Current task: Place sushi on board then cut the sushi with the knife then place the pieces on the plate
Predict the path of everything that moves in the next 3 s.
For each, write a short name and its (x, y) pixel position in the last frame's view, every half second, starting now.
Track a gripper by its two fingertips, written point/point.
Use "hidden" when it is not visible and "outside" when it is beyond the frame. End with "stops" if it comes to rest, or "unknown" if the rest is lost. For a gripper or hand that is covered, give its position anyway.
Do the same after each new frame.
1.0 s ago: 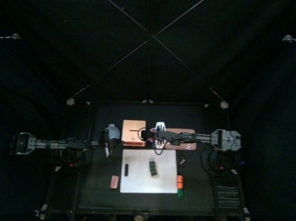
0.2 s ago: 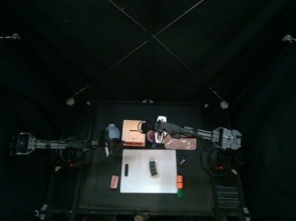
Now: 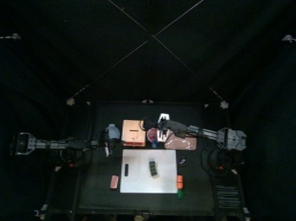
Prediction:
red plastic knife: (152, 129) (164, 126) (167, 136) (165, 144) (164, 153) (161, 157) (159, 158)
left gripper: (120, 141)/(120, 139) (125, 140)/(125, 138) (126, 139)/(126, 137) (132, 149)/(132, 148) (138, 159)/(138, 158) (142, 165)/(142, 163) (145, 166)/(145, 164)
right gripper: (154, 127)/(154, 125) (168, 128)/(168, 125) (174, 137)/(175, 135) (173, 146)/(173, 143) (172, 154)/(172, 151) (169, 158)/(169, 155) (166, 159)/(166, 156)

